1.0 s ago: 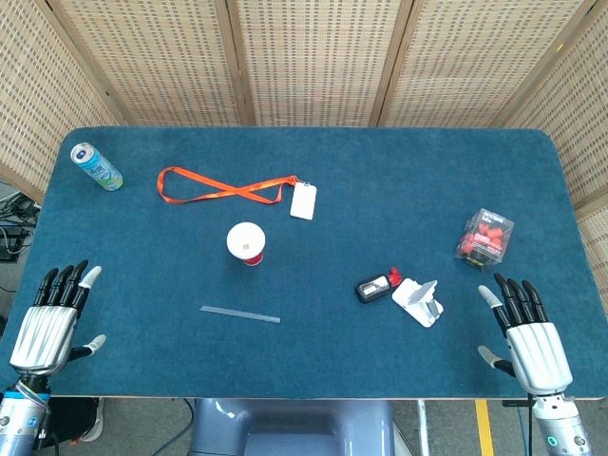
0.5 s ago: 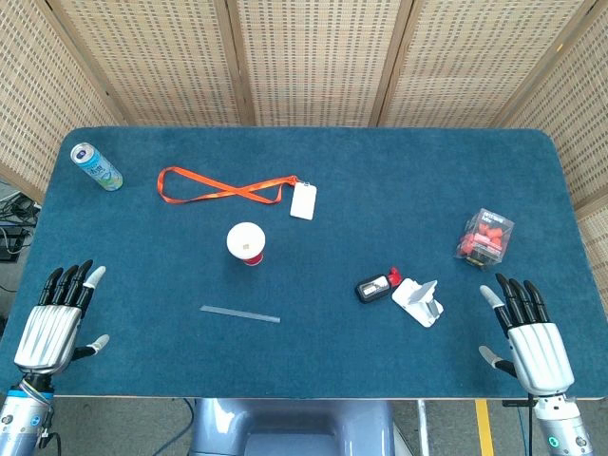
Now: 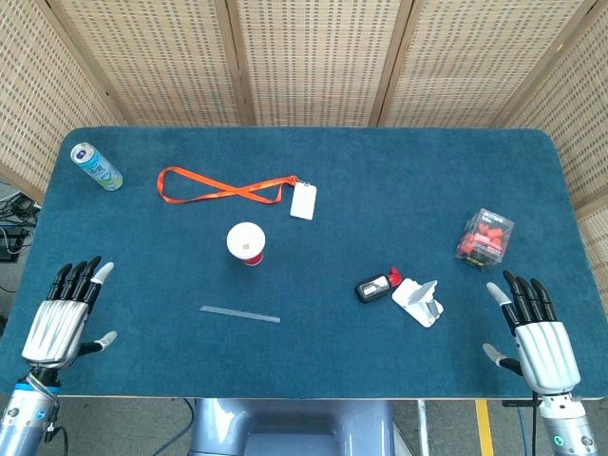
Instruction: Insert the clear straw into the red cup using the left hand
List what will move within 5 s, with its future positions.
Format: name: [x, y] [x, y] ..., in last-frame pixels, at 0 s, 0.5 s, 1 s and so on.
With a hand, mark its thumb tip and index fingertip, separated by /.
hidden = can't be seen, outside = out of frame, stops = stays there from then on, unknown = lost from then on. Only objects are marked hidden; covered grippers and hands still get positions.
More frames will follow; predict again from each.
clear straw: [240, 314] [240, 314] [240, 314] [240, 314] [240, 314] [240, 314] [240, 314] [240, 314] [240, 311] [245, 309] [266, 298]
left robot hand: [115, 333]/[112, 264] [169, 312]/[180, 273] [218, 315]/[229, 288] [239, 323]/[250, 302] [251, 325]/[260, 308] [256, 323]/[264, 309] [256, 324]/[263, 310] [253, 323]/[261, 311] [253, 321]/[259, 312] [257, 320]/[262, 311] [276, 306]/[281, 299]
right robot hand: [485, 345]/[488, 284] [489, 341]/[496, 279] [496, 337]/[507, 275] [498, 336]/[510, 274] [499, 336]/[512, 273] [501, 335]/[515, 273] [502, 335]/[516, 273] [503, 334]/[517, 273] [502, 334]/[516, 273] [503, 334]/[518, 273] [506, 333]/[523, 272]

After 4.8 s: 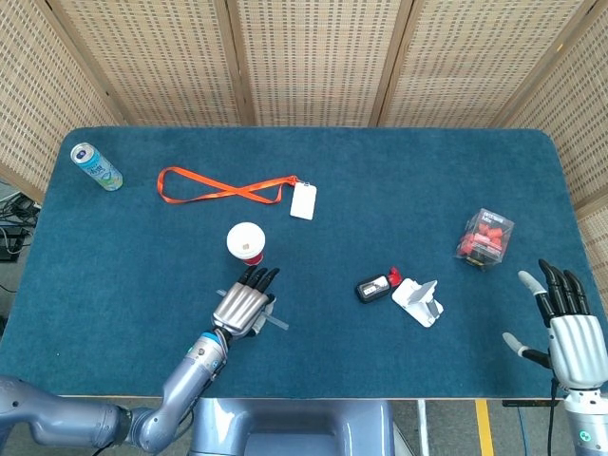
clear straw: [253, 309] [286, 281] [266, 263] [245, 246] [236, 236] [246, 231] [252, 232] [255, 234] [254, 239] [249, 244] [245, 247]
left robot hand: [264, 317]/[269, 311] [293, 288]/[298, 282] [274, 268]/[280, 258] [252, 248]/[260, 236] [238, 236]/[246, 223] [246, 233]/[253, 221] [252, 235]/[259, 223] [255, 237]/[263, 226] [255, 241]/[262, 230] [250, 246]/[255, 234] [244, 250]/[251, 229]
right robot hand: [504, 333]/[520, 273] [509, 332]/[528, 270] [506, 331]/[523, 270] [503, 331]/[517, 270] [501, 332]/[515, 271] [501, 333]/[514, 272] [500, 333]/[513, 272] [499, 333]/[511, 273] [498, 333]/[510, 273] [496, 334]/[507, 274] [495, 334]/[506, 276]

